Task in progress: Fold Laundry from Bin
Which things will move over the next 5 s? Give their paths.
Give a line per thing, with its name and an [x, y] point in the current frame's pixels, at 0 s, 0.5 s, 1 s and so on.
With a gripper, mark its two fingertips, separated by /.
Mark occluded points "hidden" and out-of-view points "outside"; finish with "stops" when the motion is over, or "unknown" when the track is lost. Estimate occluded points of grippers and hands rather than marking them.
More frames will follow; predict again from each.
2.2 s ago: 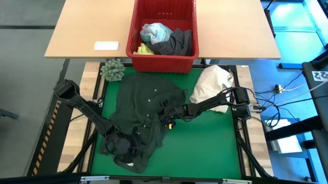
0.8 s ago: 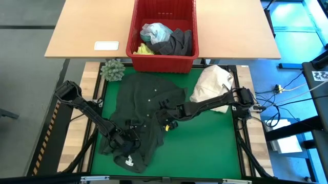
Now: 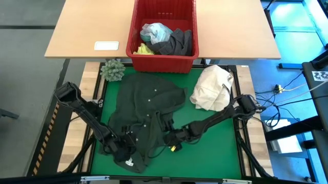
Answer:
robot's right gripper: [164, 139]/[162, 132] [160, 137]/[158, 130] [151, 133]/[150, 126] [153, 131]/[151, 125] [162, 141]/[160, 135] [166, 141]/[164, 134] [168, 139]/[167, 134] [169, 140]/[168, 136] [170, 144]/[169, 140] [170, 145]/[169, 140] [170, 146]/[167, 137]

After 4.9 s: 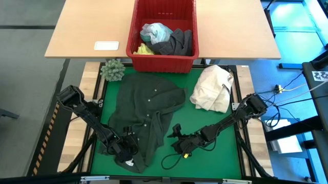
robot's right gripper: [170, 145]/[167, 137] [171, 148]/[168, 139] [166, 147]/[163, 139] [164, 147]/[161, 139] [162, 142]/[160, 138] [160, 140]/[160, 139] [154, 138]/[154, 138] [150, 130]/[150, 130] [149, 131]/[149, 131] [147, 131]/[147, 131] [145, 126]/[145, 126]

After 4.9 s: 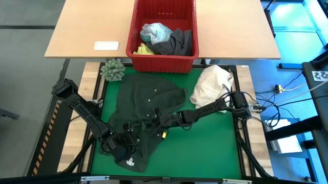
robot's left gripper: [139, 139]/[139, 146] [148, 142]/[147, 149] [151, 136]/[151, 143] [144, 130]/[144, 137] [143, 132]/[143, 139] [142, 136]/[143, 143] [145, 141]/[145, 147] [145, 146]/[145, 152] [144, 152]/[143, 159] [141, 157]/[140, 164] [141, 159]/[139, 166]
robot's right gripper: [145, 125]/[145, 125] [145, 127]/[145, 127] [145, 128]/[145, 126] [147, 125]/[146, 118] [152, 125]/[151, 118] [167, 119]/[167, 112] [179, 108]/[179, 102] [182, 104]/[181, 98] [182, 102]/[182, 100] [178, 95]/[178, 95] [175, 94]/[175, 94]

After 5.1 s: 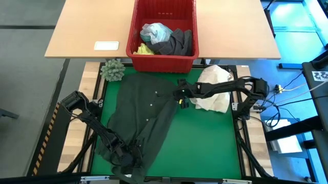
robot's left gripper: [141, 159]/[139, 166] [141, 160]/[139, 167] [143, 157]/[141, 164] [140, 142]/[140, 148] [141, 135]/[142, 141] [133, 137]/[134, 143] [133, 139]/[134, 144] [133, 140]/[134, 146] [135, 144]/[136, 148] [135, 148]/[135, 149] [134, 149]/[134, 150]

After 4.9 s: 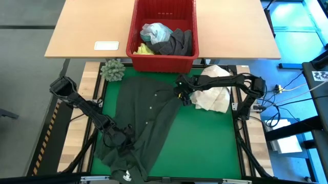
robot's left gripper: [134, 149]/[134, 149] [136, 147]/[136, 148] [136, 145]/[136, 148] [134, 148]/[134, 150] [134, 148]/[134, 150] [133, 154]/[133, 154] [128, 158]/[128, 158] [121, 159]/[121, 159] [120, 159]/[120, 159] [119, 156]/[119, 158] [117, 152]/[118, 154]
robot's right gripper: [178, 98]/[177, 91] [180, 99]/[179, 93] [180, 99]/[179, 93] [180, 98]/[179, 92] [180, 97]/[180, 94] [179, 92]/[179, 92] [171, 91]/[171, 91] [170, 91]/[170, 91] [170, 93]/[170, 93] [166, 90]/[166, 87] [174, 92]/[173, 84]

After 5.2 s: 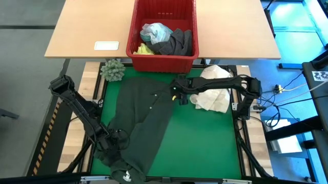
robot's left gripper: [118, 150]/[118, 152] [126, 149]/[126, 152] [137, 155]/[137, 157] [139, 159]/[139, 161] [139, 159]/[139, 162] [140, 158]/[139, 161] [139, 159]/[139, 161] [138, 160]/[138, 162] [134, 158]/[134, 160] stops
robot's right gripper: [179, 93]/[178, 87] [180, 94]/[180, 90] [180, 95]/[181, 90] [180, 97]/[180, 92] [181, 94]/[182, 90] [180, 96]/[181, 92] [180, 96]/[181, 92] [182, 93]/[182, 93] [186, 88]/[186, 88] [193, 89]/[193, 87] [188, 95]/[188, 89]

